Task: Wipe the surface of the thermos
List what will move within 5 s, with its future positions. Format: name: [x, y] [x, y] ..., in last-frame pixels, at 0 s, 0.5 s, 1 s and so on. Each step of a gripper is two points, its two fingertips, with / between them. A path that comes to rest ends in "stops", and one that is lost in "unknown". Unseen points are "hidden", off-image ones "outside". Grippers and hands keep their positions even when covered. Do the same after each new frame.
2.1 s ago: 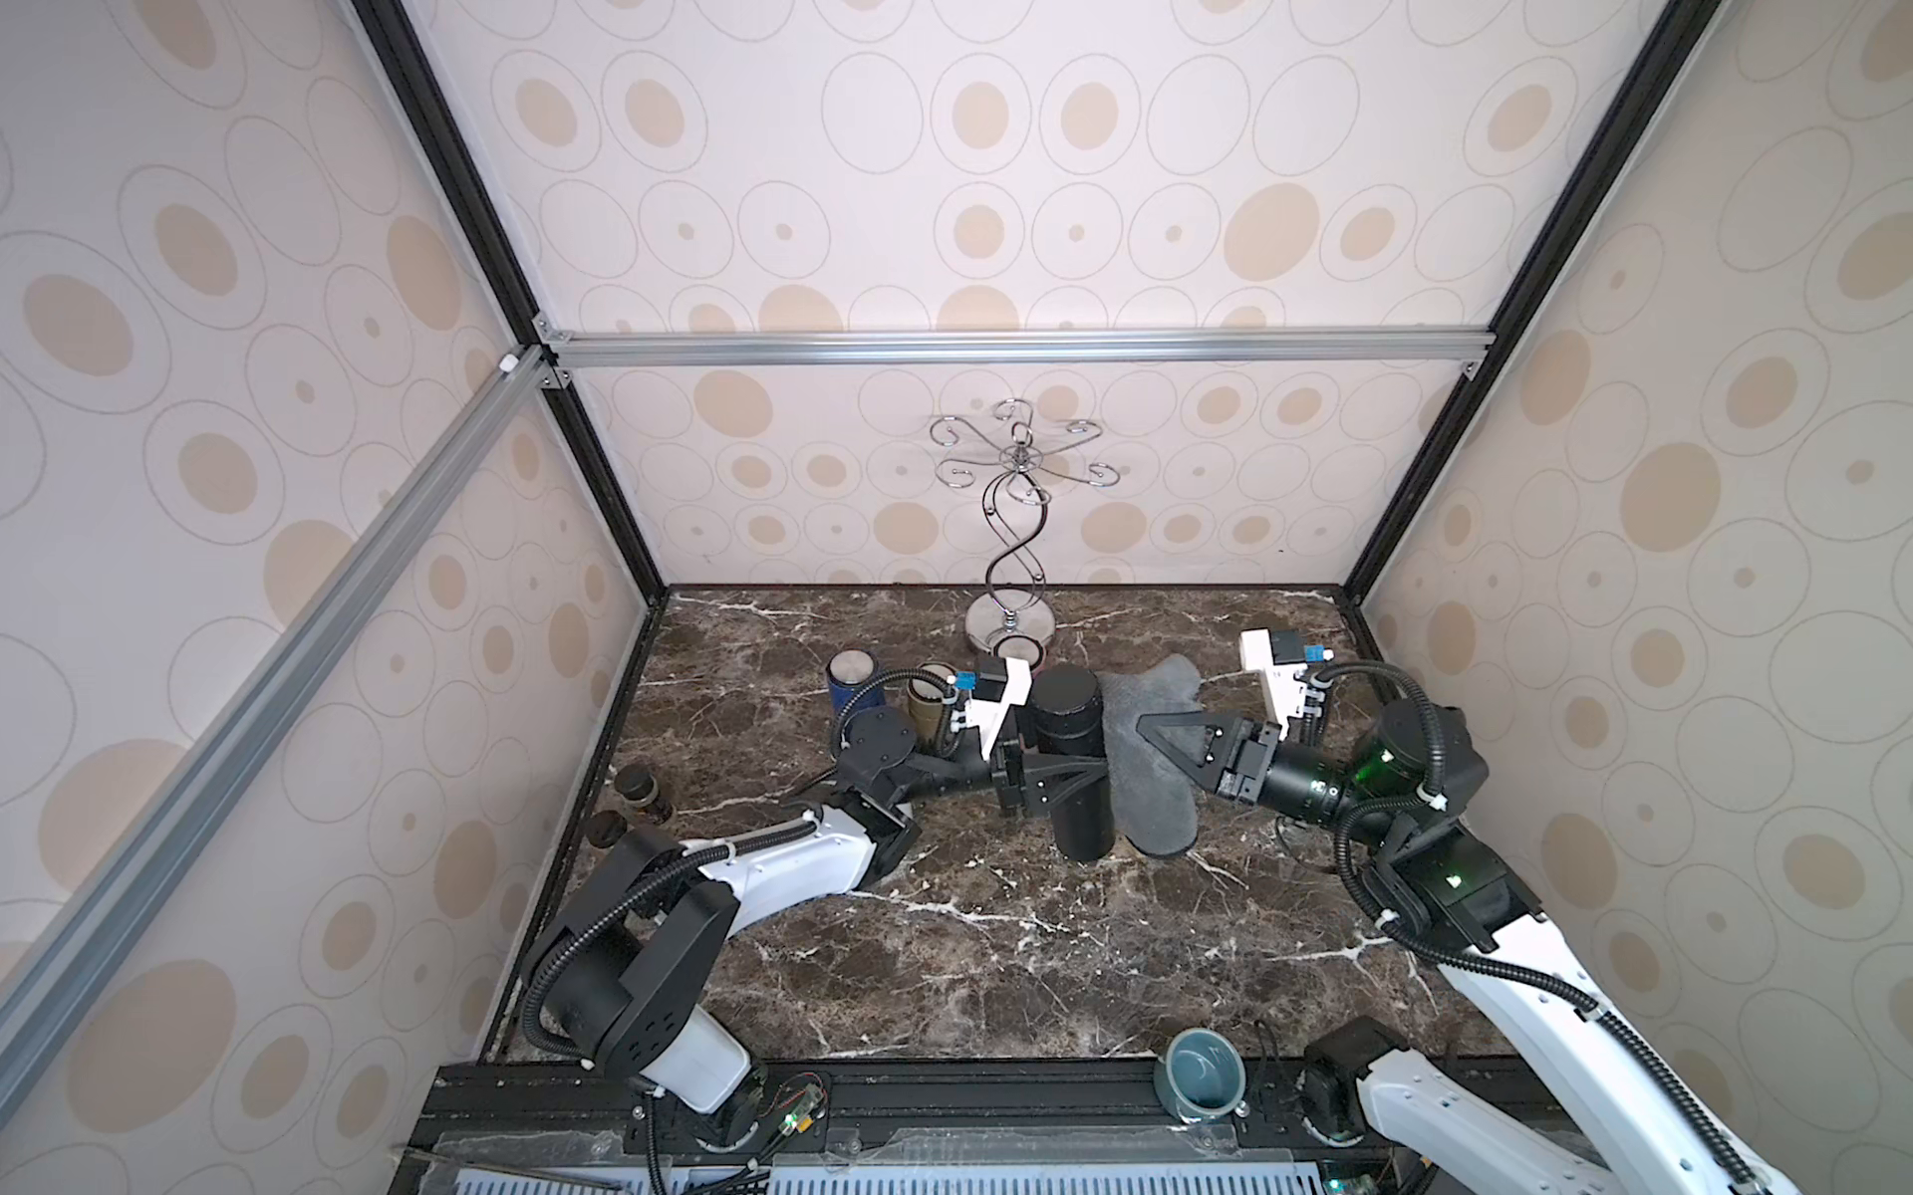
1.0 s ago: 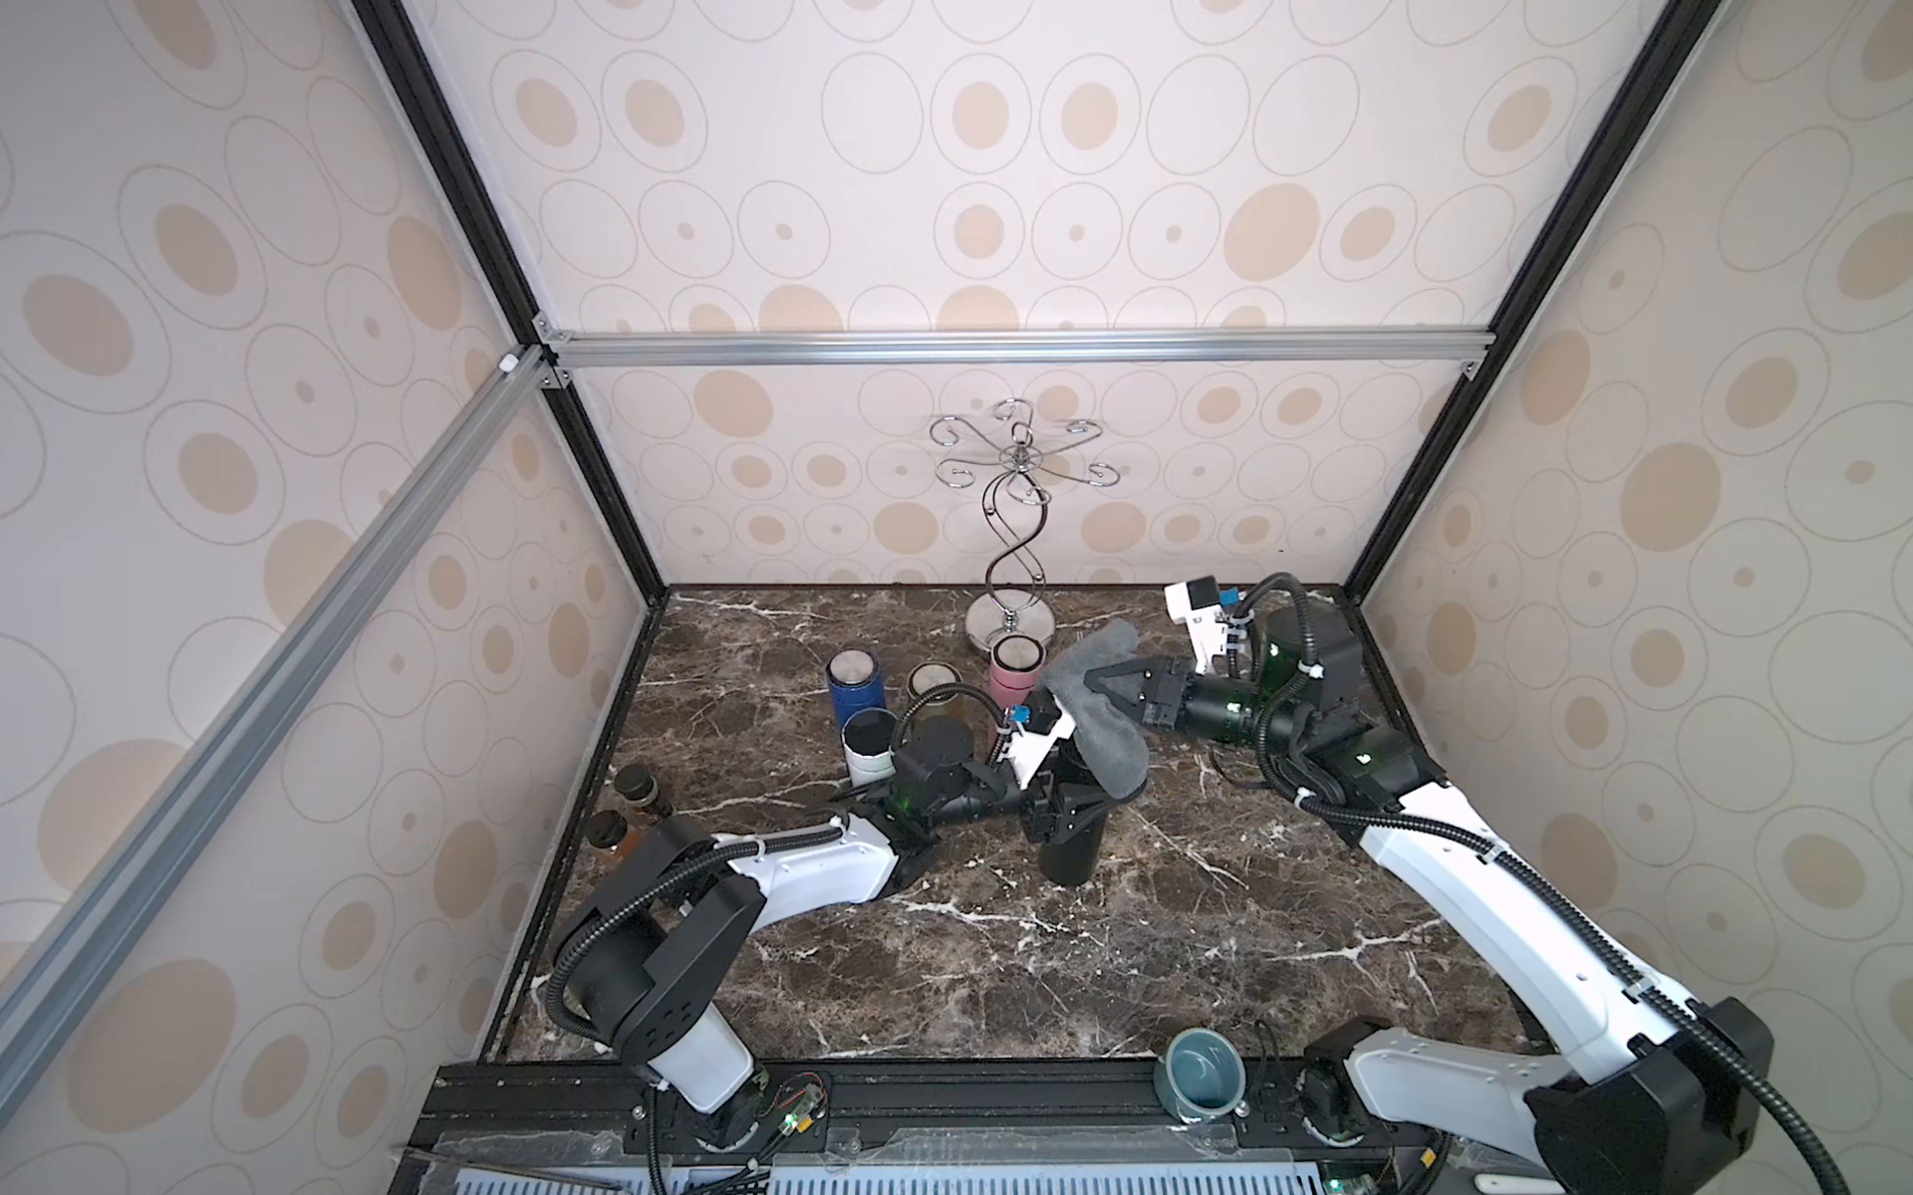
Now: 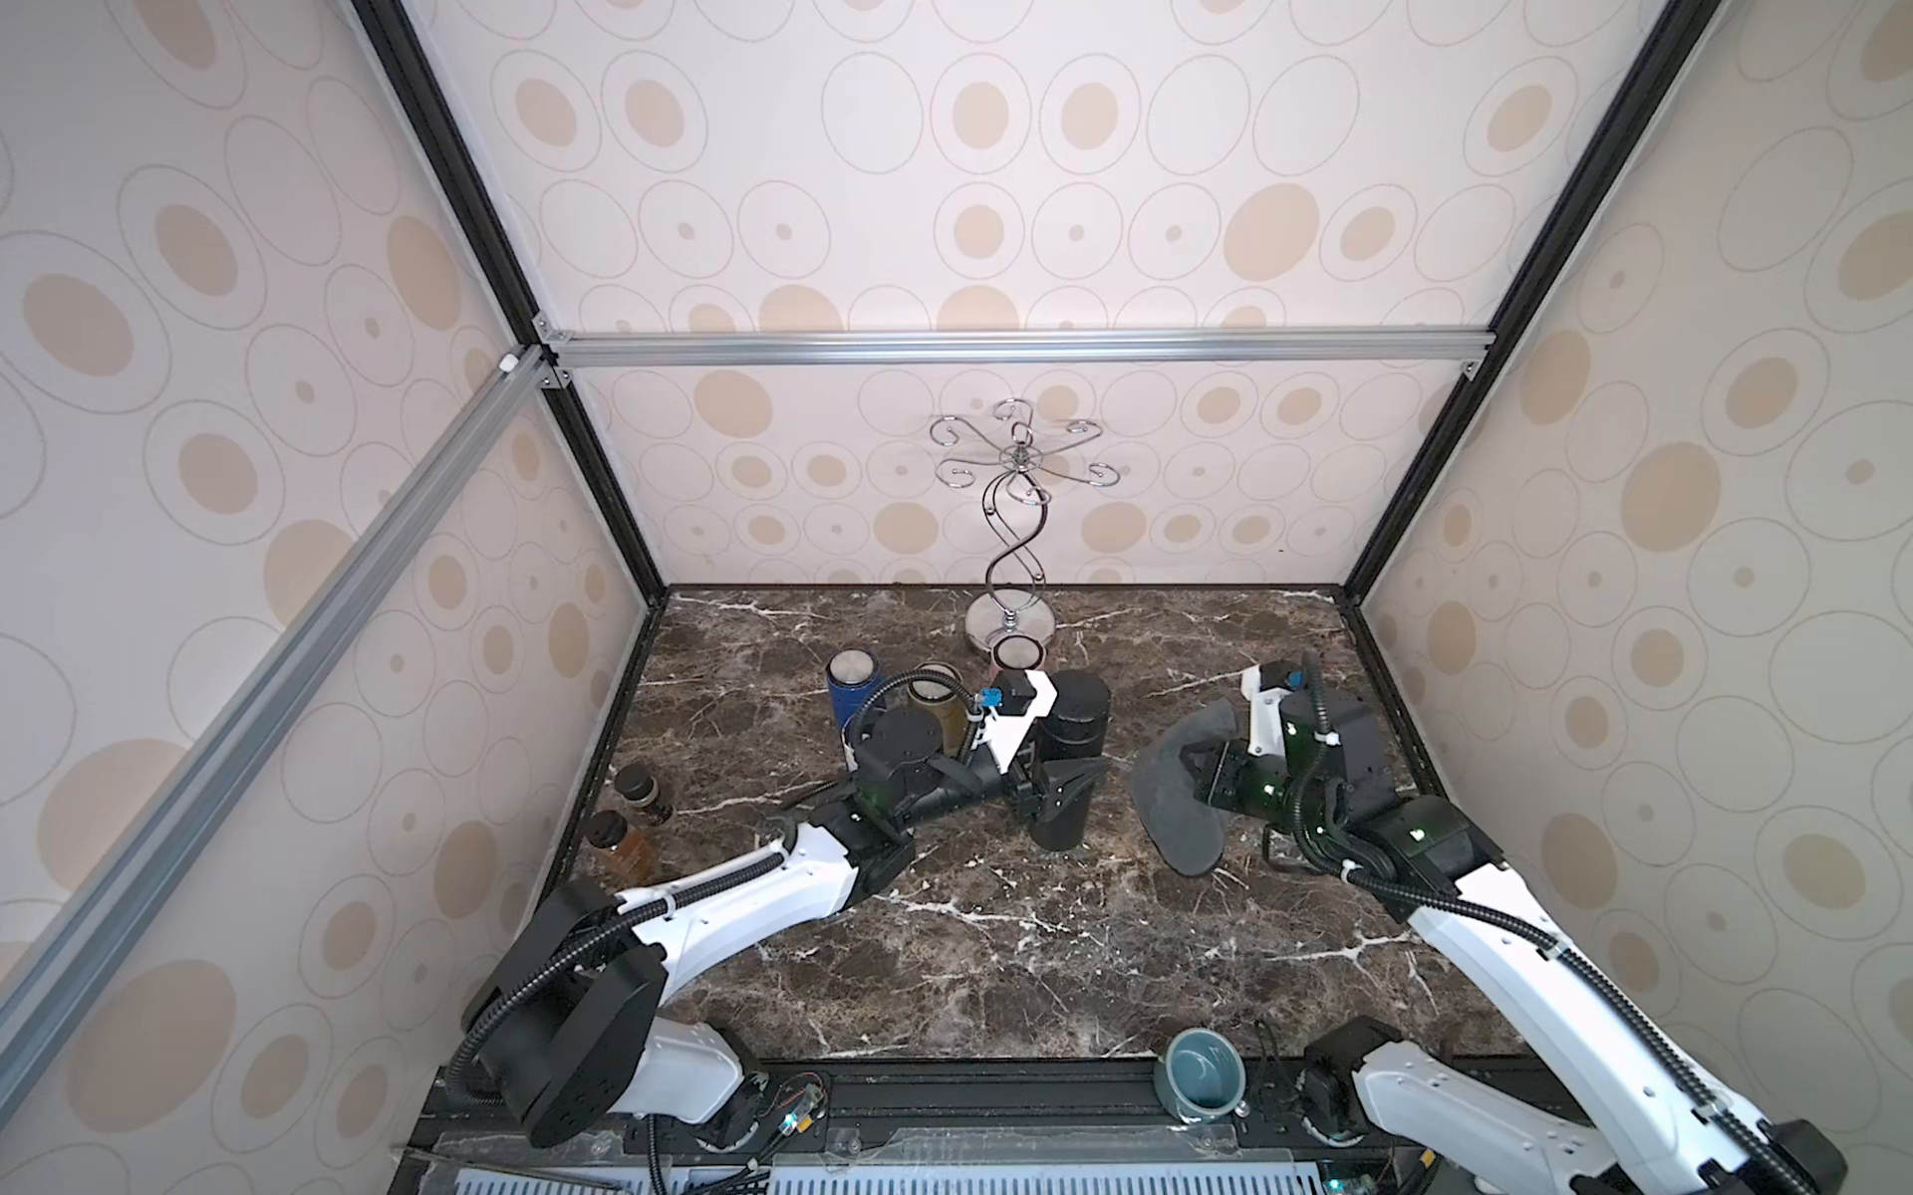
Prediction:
black thermos: [1067, 762] [1121, 707] [1171, 698] [1193, 669] [1198, 646] [1186, 649] [1177, 655] stops
grey cloth: [1190, 786] [1215, 828] [1244, 854] [1256, 867] [1258, 872] [1258, 872] [1258, 872] [1255, 869] [1249, 866] [1249, 862] [1243, 852]
robot's left gripper: [1079, 713]/[1108, 760] [1132, 660]/[1169, 696] [1178, 649]/[1218, 677] [1197, 625]/[1238, 648] [1181, 600]/[1226, 619] [1166, 606]/[1209, 624] [1145, 605]/[1209, 630] [1133, 598]/[1201, 625] [1118, 627]/[1185, 658] [1106, 643]/[1173, 681] [1113, 677]/[1188, 734]
robot's right gripper: [1186, 754]/[1190, 755] [1212, 796]/[1217, 797] [1243, 821]/[1248, 823] [1259, 835]/[1264, 837] [1259, 836]/[1264, 838] [1257, 836]/[1262, 837] [1255, 837]/[1261, 839] [1253, 836]/[1258, 838] [1247, 829]/[1252, 831] stops

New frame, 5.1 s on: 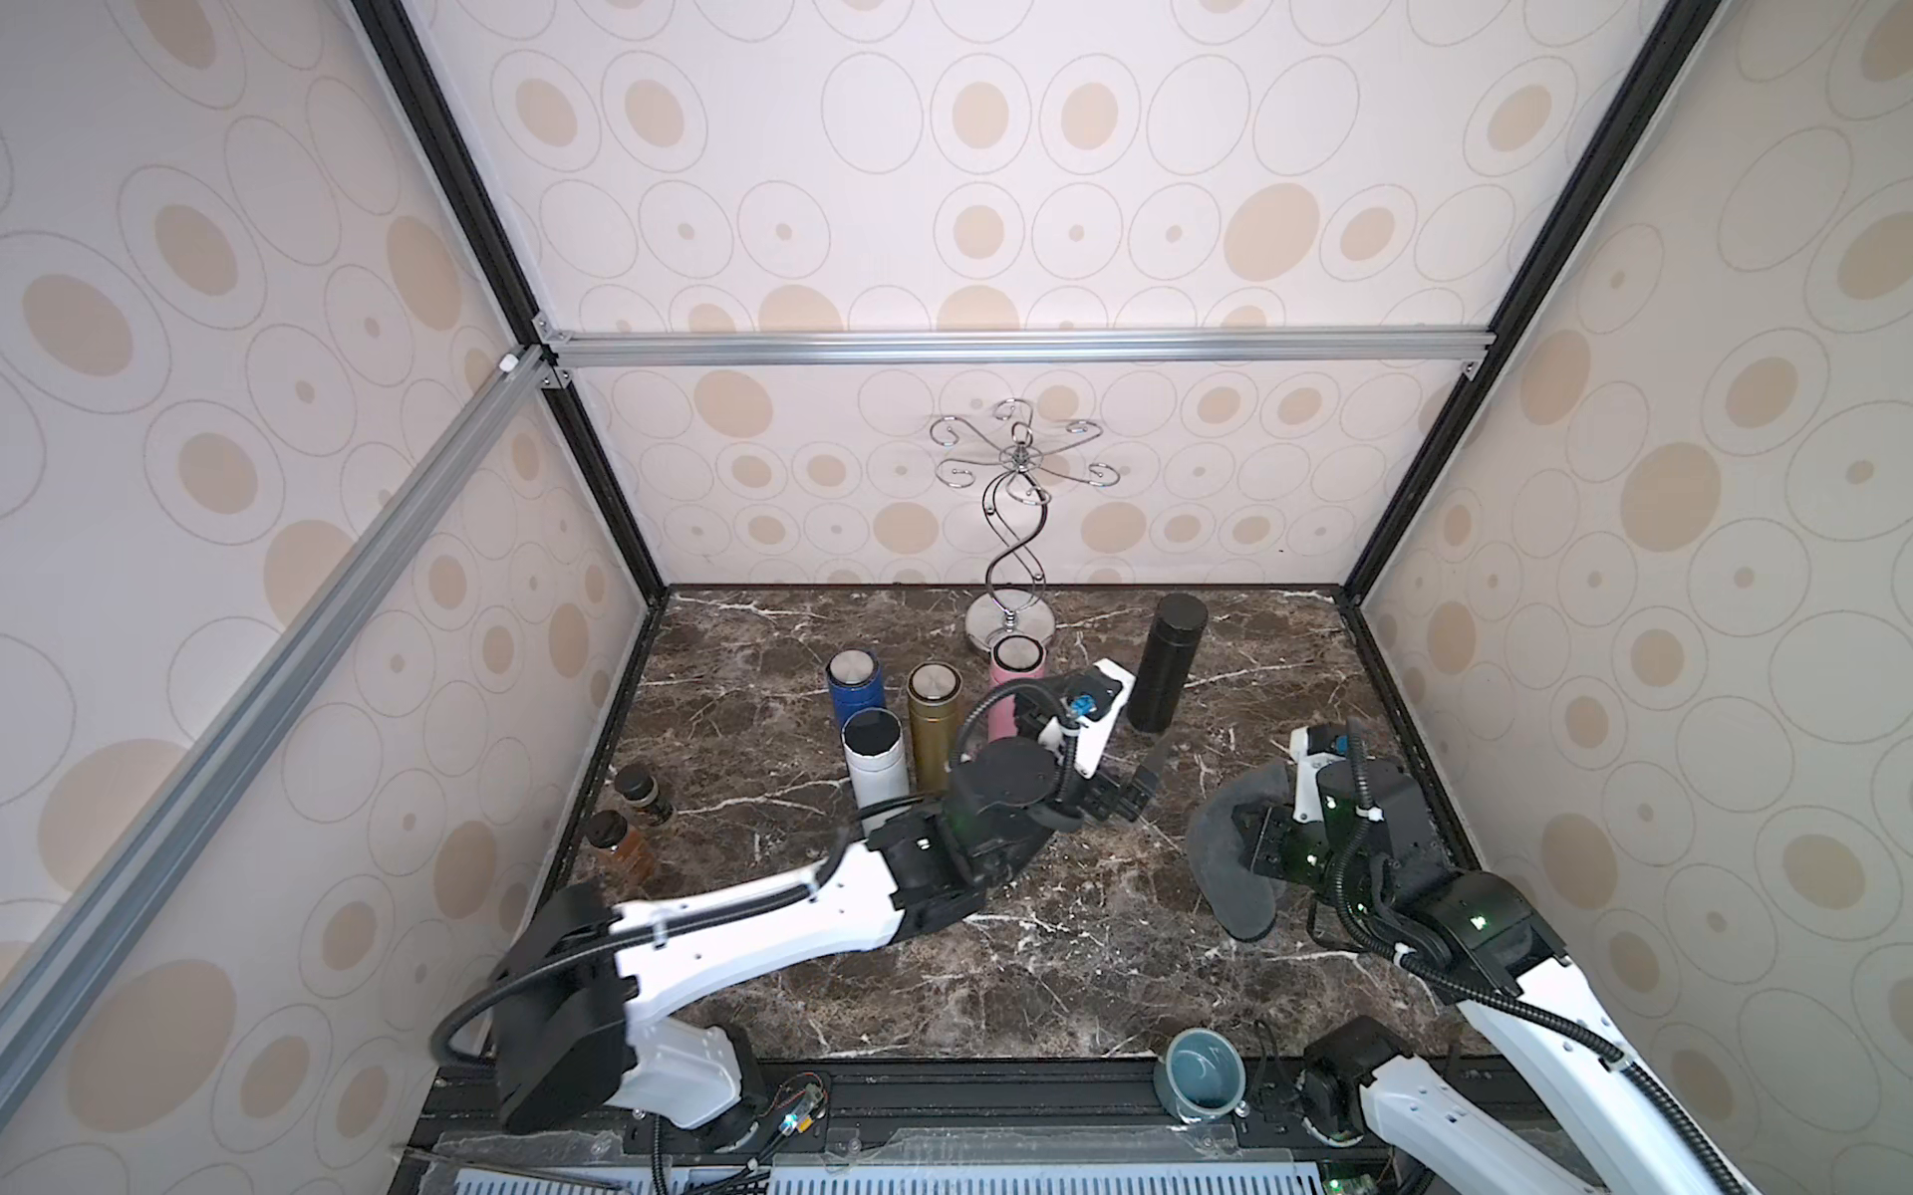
grey cloth: [1240, 848] [1232, 845] [1208, 837] [1196, 831] [1193, 828] [1193, 828] [1194, 829] [1196, 831] [1198, 833] [1193, 833] [1179, 831]
robot's left gripper: [1078, 671]/[1163, 726] [854, 711]/[953, 733] [820, 791]/[911, 805] [833, 791]/[920, 804] [841, 781]/[923, 793] [841, 775]/[917, 782] [842, 759]/[918, 764] [840, 754]/[911, 758] stops
robot's right gripper: [1239, 813]/[1244, 814] [1229, 812]/[1233, 813] [1202, 804]/[1207, 805] [1193, 797]/[1198, 798] [1187, 797]/[1191, 798] [1187, 798]/[1191, 799] [1190, 799]/[1194, 800] [1192, 799]/[1197, 800] [1194, 801]/[1198, 802] [1194, 804]/[1199, 805] [1179, 801]/[1183, 802]

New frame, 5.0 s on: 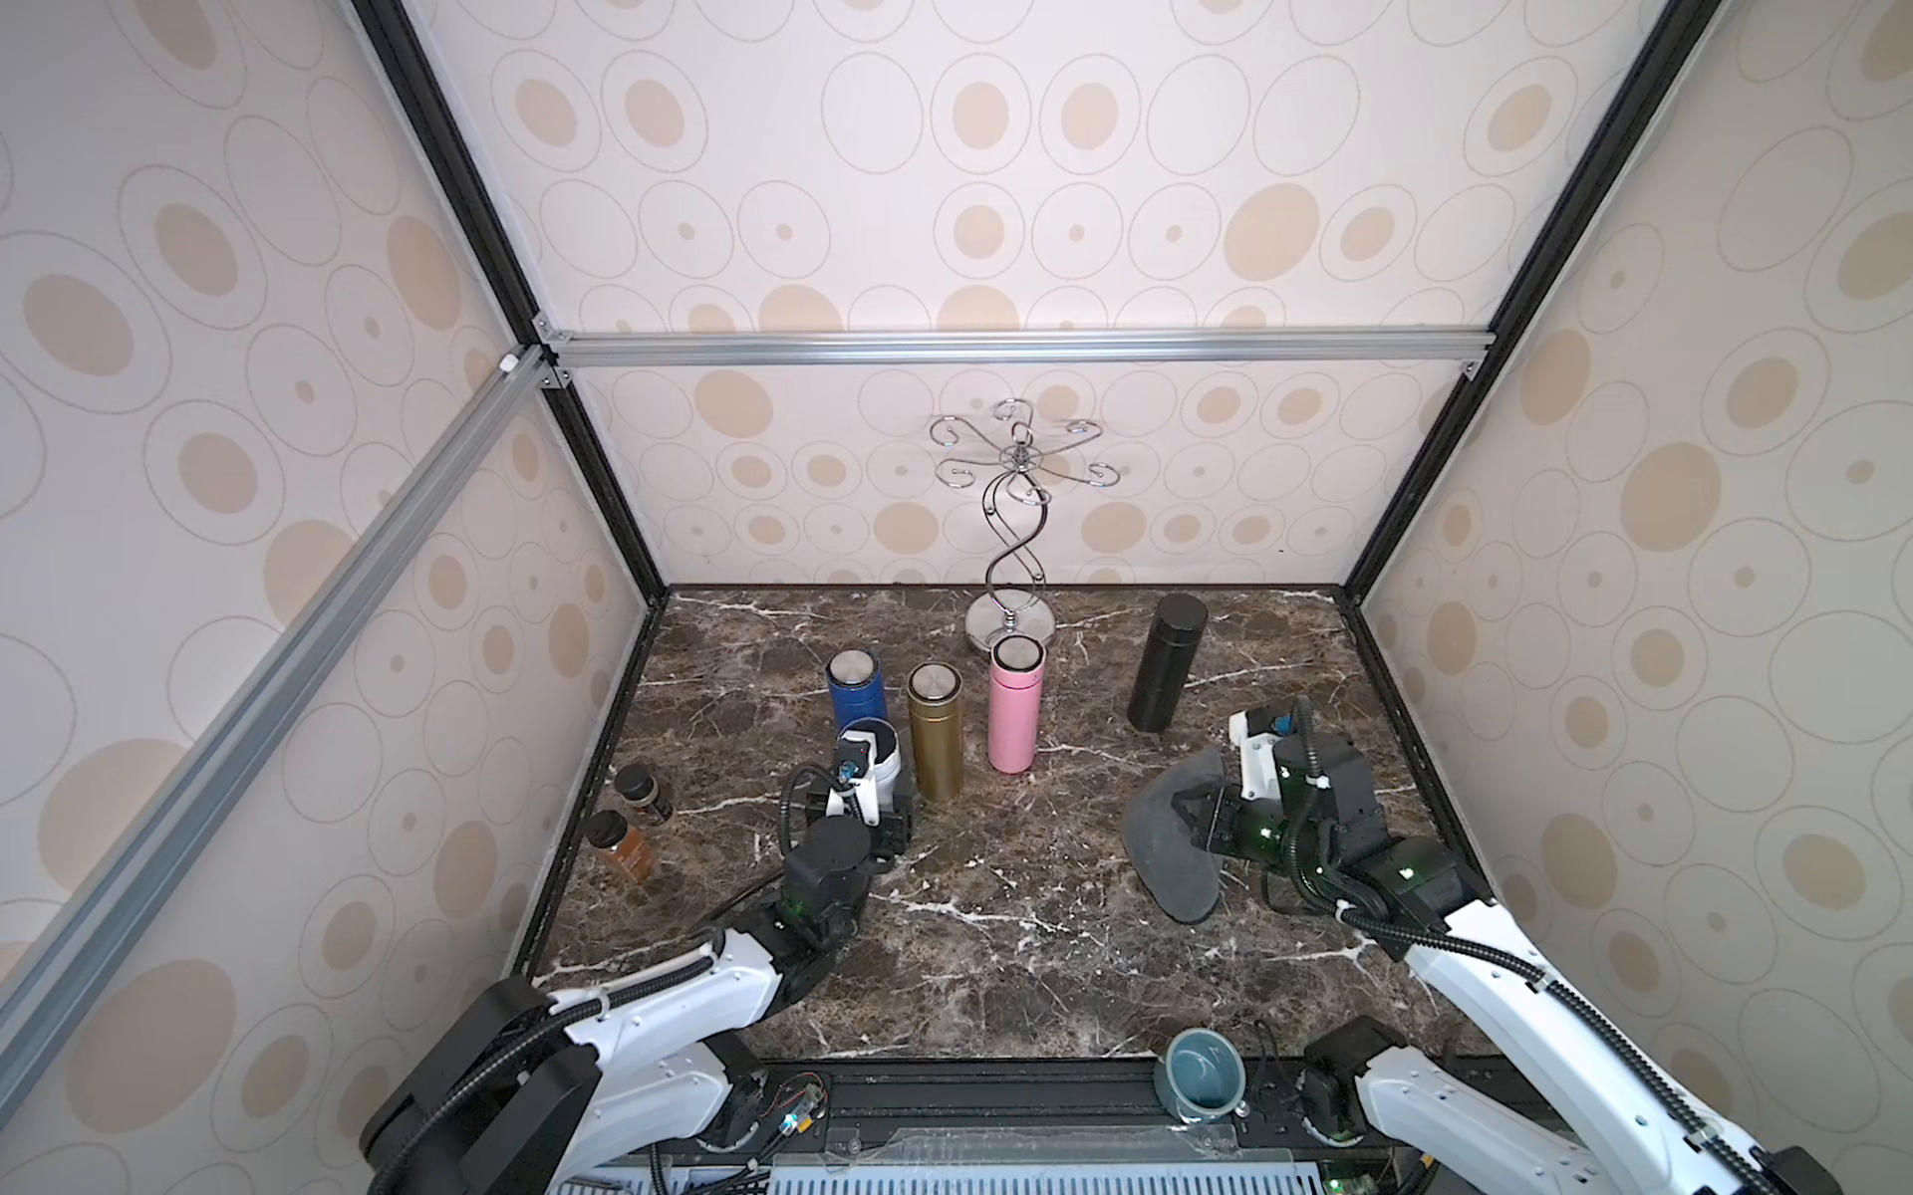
white thermos: [876, 789] [887, 808] [918, 831] [928, 826] [931, 818] [931, 812] [927, 810] [926, 801] [924, 791] stops
grey cloth: [1178, 831] [1133, 837] [1082, 845] [1036, 846] [1011, 842] [996, 847] [1011, 877] [1011, 883] [1009, 886] [983, 894] [931, 909]
robot's left gripper: [847, 756]/[901, 762] [855, 767]/[908, 777] [892, 788]/[939, 803] [906, 775]/[949, 788] [907, 773]/[950, 785] [907, 773]/[949, 784] [901, 771]/[944, 781] [901, 760]/[943, 768] stops
robot's right gripper: [1177, 801]/[1181, 801] [1138, 804]/[1142, 805] [1086, 812]/[1089, 813] [1016, 836]/[1018, 837] [1019, 847]/[1022, 847] [959, 824]/[961, 823] [986, 862]/[989, 862] [928, 873]/[932, 870] [948, 866]/[953, 863] [988, 868]/[993, 865] [907, 898]/[911, 895]

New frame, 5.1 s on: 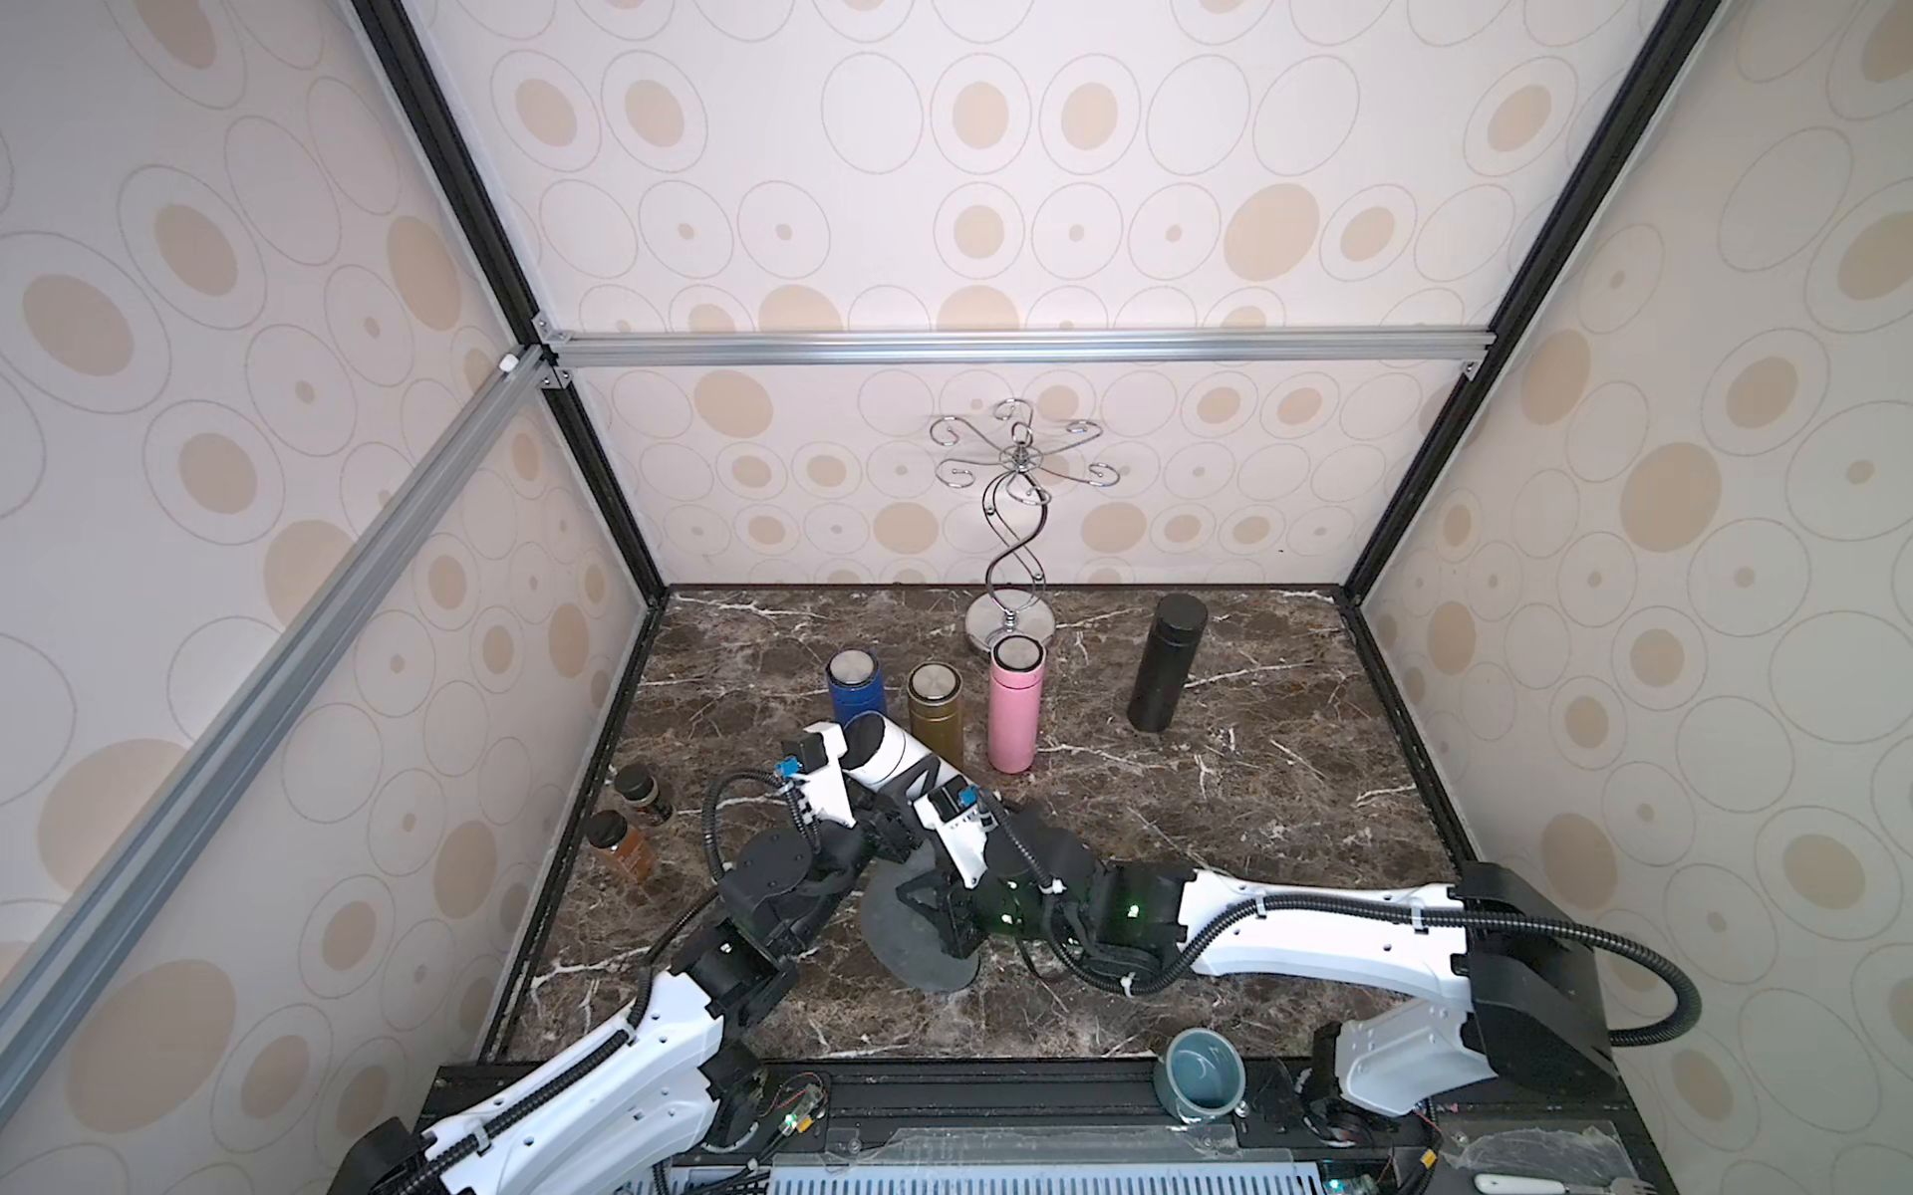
white thermos: [918, 777] [918, 777] [930, 789] [965, 815] [997, 838] [1005, 838] [1009, 835] [1015, 842] [1016, 842] [1002, 834] [988, 835]
grey cloth: [924, 911] [953, 890] [1046, 875] [1099, 797] [1053, 810] [1066, 836] [1082, 841] [1069, 821] [1077, 826] [1113, 832] [1127, 817]
robot's left gripper: [893, 753]/[936, 760] [891, 751]/[934, 758] [899, 754]/[944, 768] [948, 771]/[985, 805] [997, 787]/[1022, 834] [1003, 788]/[1027, 834] [1009, 785]/[1032, 832] [1016, 788]/[1038, 836] [1018, 792]/[1039, 841] [1003, 777]/[1033, 819] [983, 798]/[1020, 836]
robot's right gripper: [901, 891]/[905, 888] [946, 865]/[951, 863] [1056, 846]/[1060, 844] [1111, 763]/[1113, 764] [1050, 773]/[1050, 774] [1050, 821]/[1052, 822] [1061, 818]/[1062, 818] [1024, 788]/[1025, 788] [1031, 822]/[1033, 823] [1109, 799]/[1112, 799] [1121, 808]/[1125, 808]

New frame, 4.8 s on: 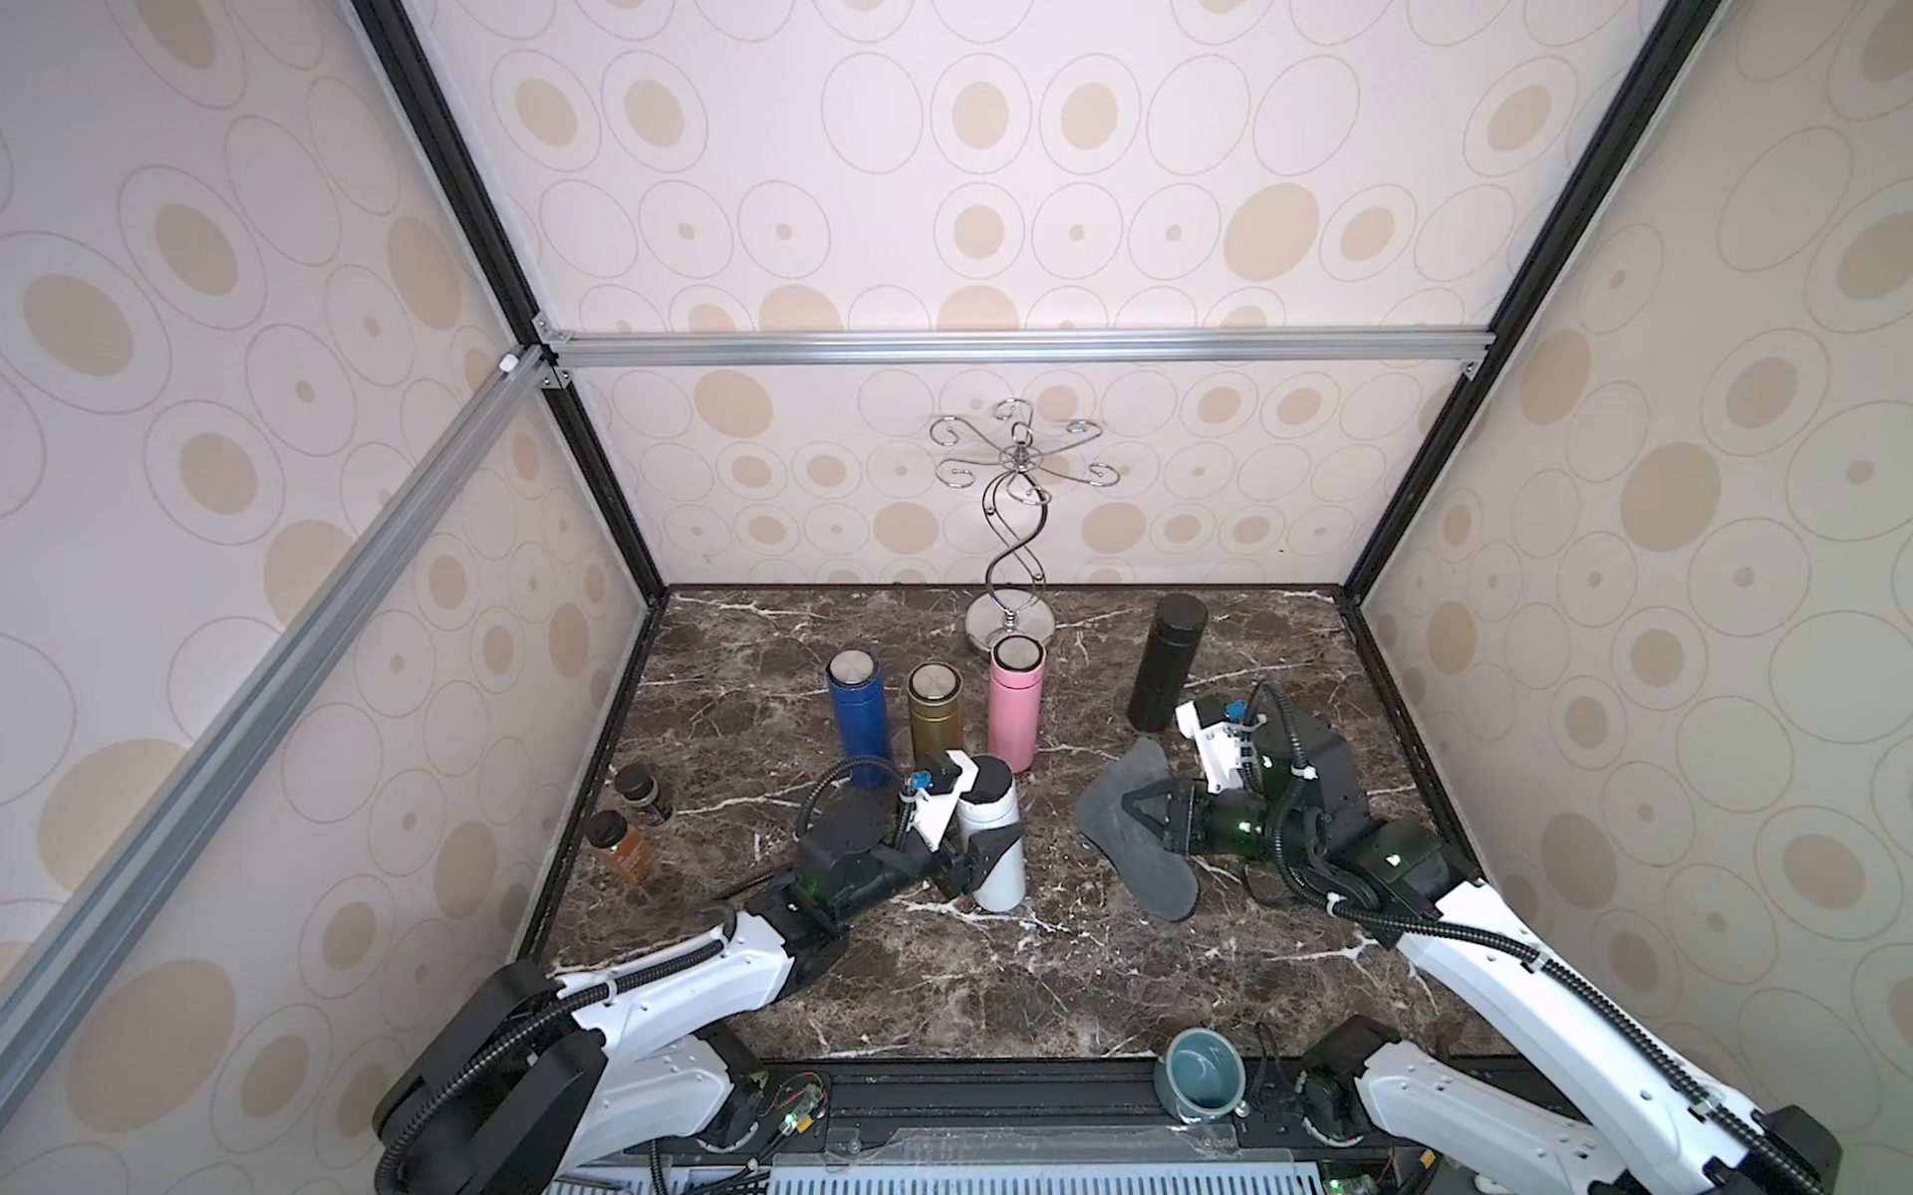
white thermos: [989, 834] [985, 838] [983, 839] [983, 839] [983, 839] [983, 839] [983, 839] [977, 835] [973, 827] [962, 810] [932, 762]
grey cloth: [1136, 825] [1113, 807] [1065, 772] [1008, 776] [1005, 794] [1021, 808] [1022, 819] [1011, 815] [1045, 820] [1118, 845] [1087, 830]
robot's left gripper: [987, 789]/[1022, 828] [980, 794]/[1018, 832] [981, 795]/[1020, 833] [981, 796]/[1020, 834] [980, 796]/[1019, 834] [979, 797]/[1019, 835] [979, 797]/[1018, 835] [976, 794]/[1017, 830] [966, 792]/[1008, 827] [943, 765]/[989, 794] [892, 718]/[935, 739]
robot's right gripper: [1126, 802]/[1130, 802] [1106, 804]/[1110, 804] [1044, 724]/[1047, 723] [991, 759]/[994, 759] [980, 786]/[983, 786] [1046, 785]/[1050, 785] [1018, 807]/[1023, 805] [986, 803]/[990, 801] [1066, 806]/[1071, 804] [1119, 818]/[1123, 818] [1100, 800]/[1101, 801]

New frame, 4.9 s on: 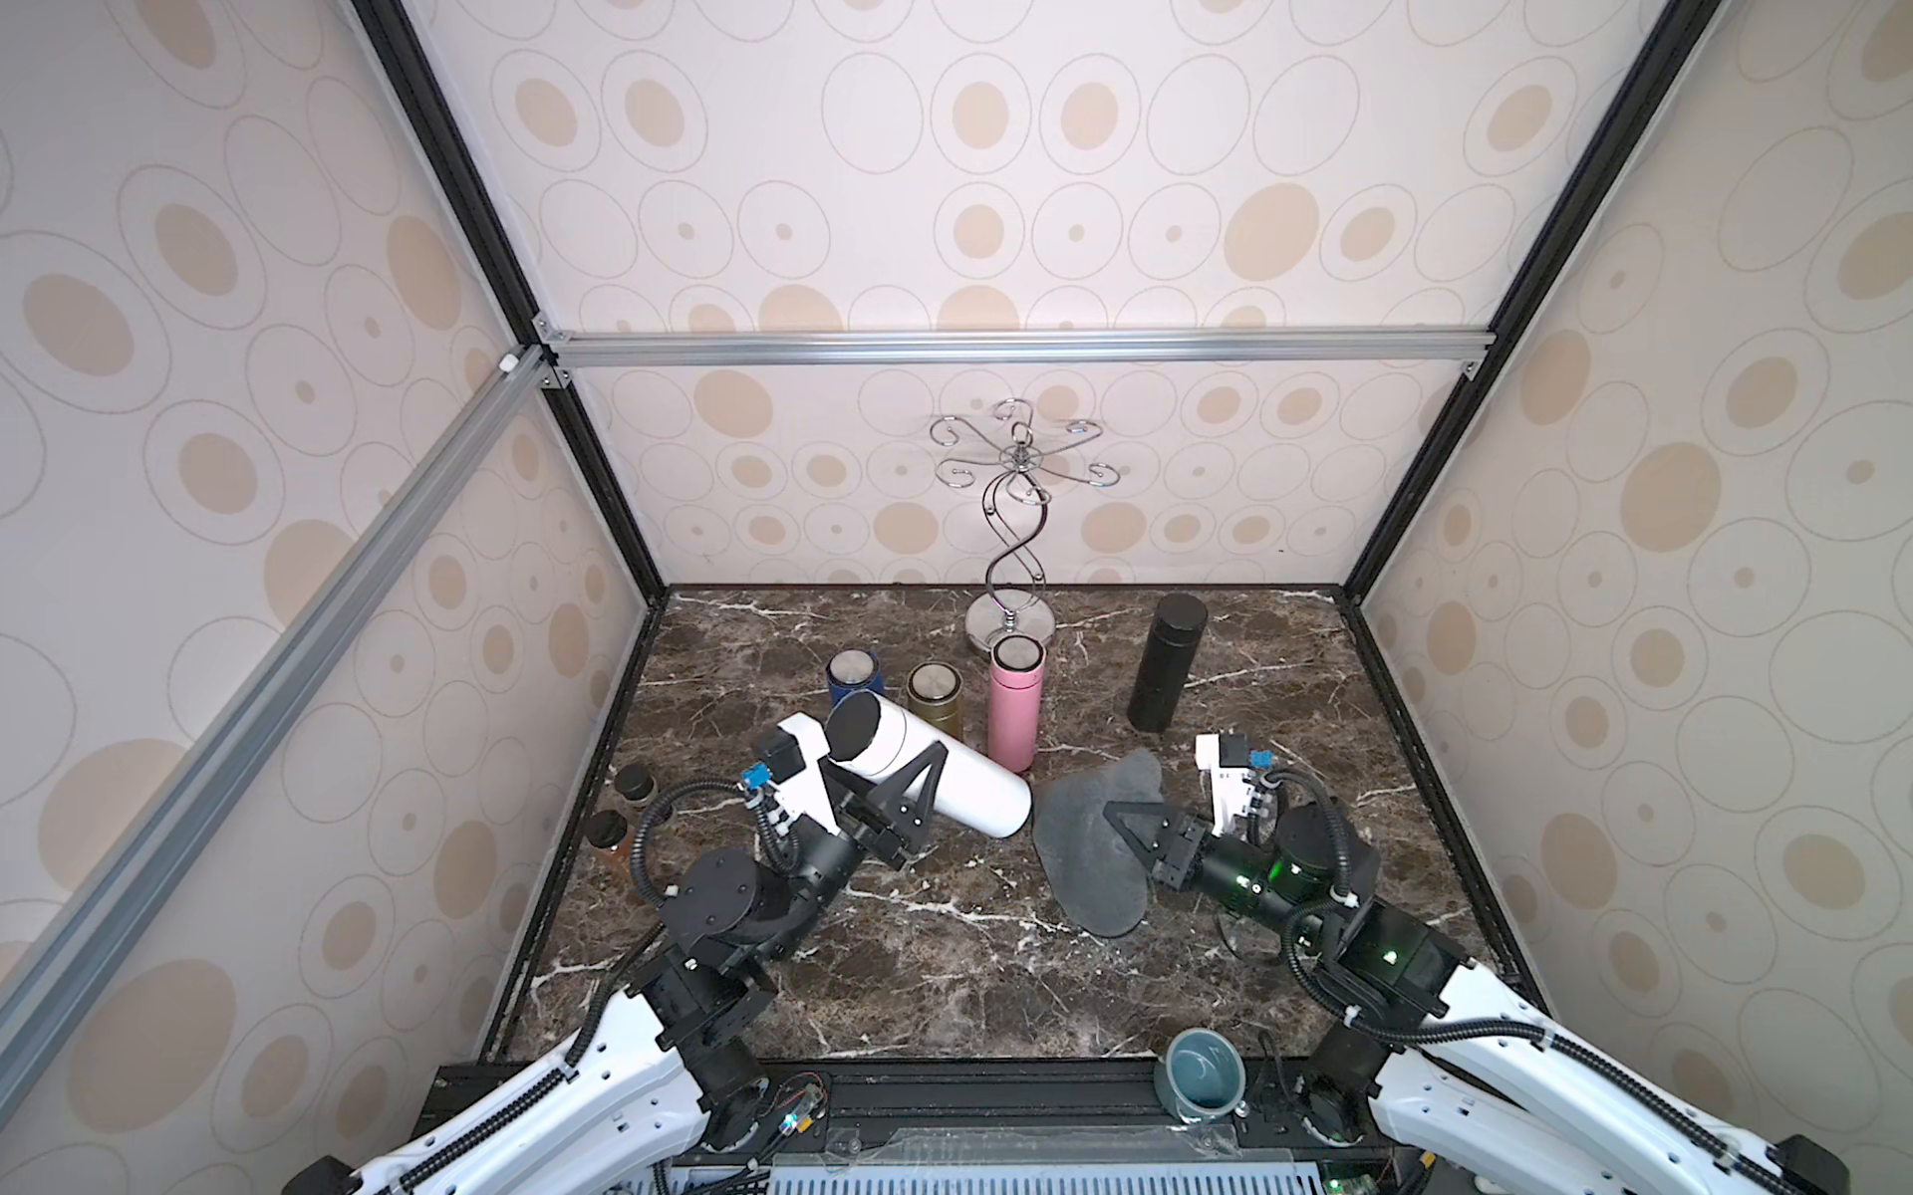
white thermos: [930, 765] [942, 750] [934, 730] [934, 738] [944, 761] [986, 816] [981, 819] [976, 822] stops
grey cloth: [1097, 839] [1046, 792] [1036, 779] [1063, 795] [1101, 817] [1154, 836] stops
robot's left gripper: [897, 724]/[941, 746] [907, 710]/[949, 728] [899, 690]/[941, 708] [897, 683]/[943, 703] [926, 711]/[975, 739] [978, 764]/[1020, 799] [967, 785]/[1011, 815] [961, 785]/[1011, 809] [957, 784]/[1007, 806] [952, 782]/[1009, 805] [944, 775]/[1021, 810]
robot's right gripper: [1108, 808]/[1110, 808] [1062, 759]/[1062, 760] [1048, 741]/[1047, 743] [1040, 766]/[1039, 768] [1120, 774]/[1121, 775] [1144, 804]/[1147, 805] stops

